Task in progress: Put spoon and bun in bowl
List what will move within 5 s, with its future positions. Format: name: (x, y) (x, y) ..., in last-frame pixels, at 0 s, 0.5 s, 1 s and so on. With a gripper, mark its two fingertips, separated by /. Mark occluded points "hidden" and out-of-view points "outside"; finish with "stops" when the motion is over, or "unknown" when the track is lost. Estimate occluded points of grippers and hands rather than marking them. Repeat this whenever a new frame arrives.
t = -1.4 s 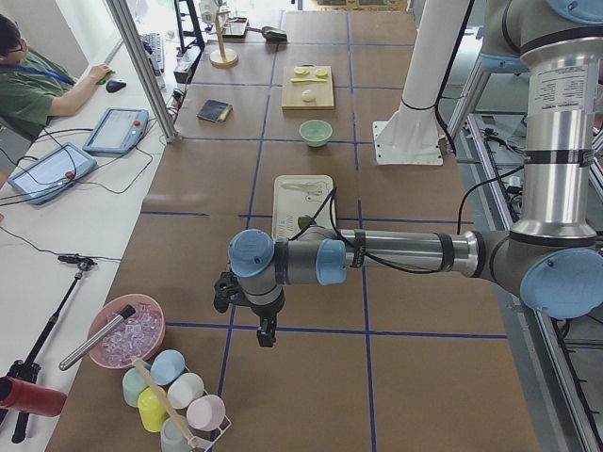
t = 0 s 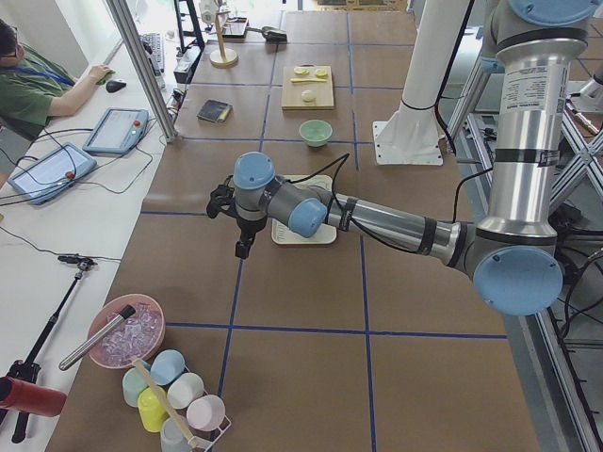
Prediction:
white spoon: (301, 186) (301, 186) (301, 186) (301, 186) (301, 186) (301, 186) (301, 186) (301, 186) (299, 182) (293, 170) (290, 158)
robot's left gripper: (244, 258)/(257, 231) (258, 219)/(266, 194) (270, 199)/(274, 177) (283, 185)/(285, 166) (292, 187)/(293, 172) (297, 191)/(298, 179) (297, 190)/(298, 182) (297, 188)/(298, 184) (297, 187)/(297, 183) (291, 176)/(291, 173) (287, 155)/(286, 151)
robot's right gripper: (286, 3)/outside (285, 8)/(284, 2) (283, 9)/(283, 3) (283, 14)/(284, 8) (284, 17)/(285, 12) (284, 19)/(285, 13) (284, 19)/(284, 13) (283, 19)/(284, 14) (283, 20)/(284, 14) (283, 27)/(285, 22) (286, 50)/(289, 44)

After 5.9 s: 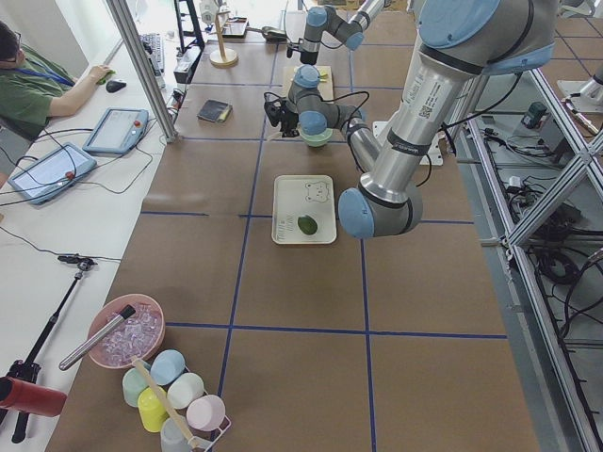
white spoon: (286, 137) (290, 135) (294, 133) (298, 131) (302, 132) (306, 134) (309, 135) (308, 135) (307, 135) hidden hidden
robot's left gripper: (284, 136)/(283, 132) (285, 137)/(283, 134) (286, 136)/(284, 133) (291, 131)/(289, 128) (298, 131)/(296, 127) (302, 131)/(296, 119) (302, 129)/(295, 109) (276, 135)/(274, 115) (254, 151)/(257, 131) (247, 157)/(251, 138) (240, 170)/(247, 151)
robot's right gripper: (302, 89)/(303, 80) (307, 95)/(307, 86) (307, 94)/(307, 92) (307, 91)/(307, 90) (304, 89)/(304, 88) (301, 89)/(301, 88) (299, 89)/(299, 89) (298, 98)/(298, 97) (307, 115)/(307, 114) (313, 121)/(314, 117) (306, 108)/(307, 99)

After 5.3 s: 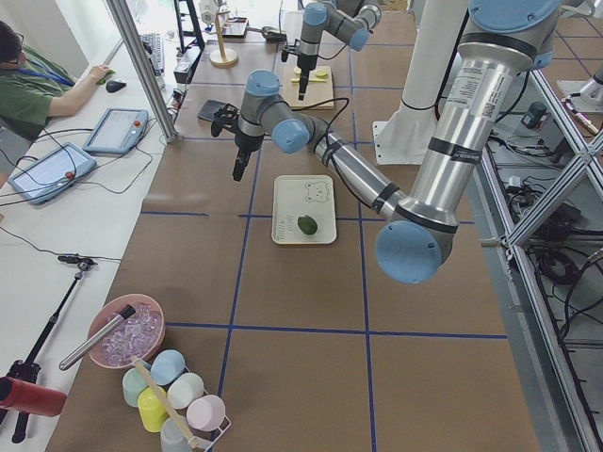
robot's left gripper: (233, 191)/(243, 171) (212, 237)/(228, 216) (226, 284)/(242, 257) (232, 309)/(245, 279) (246, 323)/(257, 291) (258, 334)/(268, 301) (268, 340)/(275, 306) stops
robot's right gripper: (295, 89)/(296, 78) (284, 60)/(283, 50) (285, 28)/(282, 20) (287, 7)/(284, 2) (293, 6)/outside (297, 6)/outside stops

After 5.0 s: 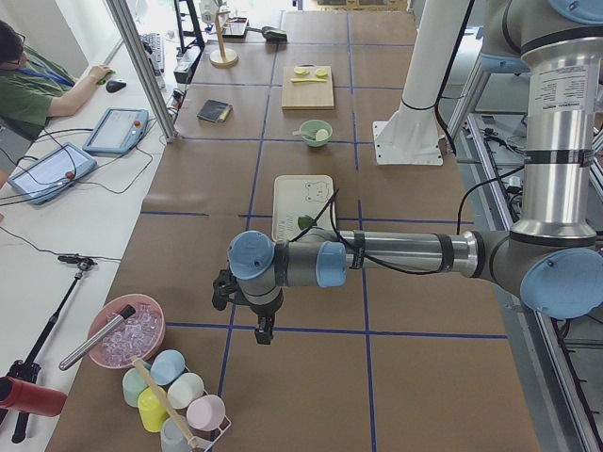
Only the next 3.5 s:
robot's left gripper: (269, 335)/(276, 301) (269, 335)/(275, 300) (268, 333)/(275, 299) (263, 330)/(271, 296) (259, 327)/(268, 293) stops

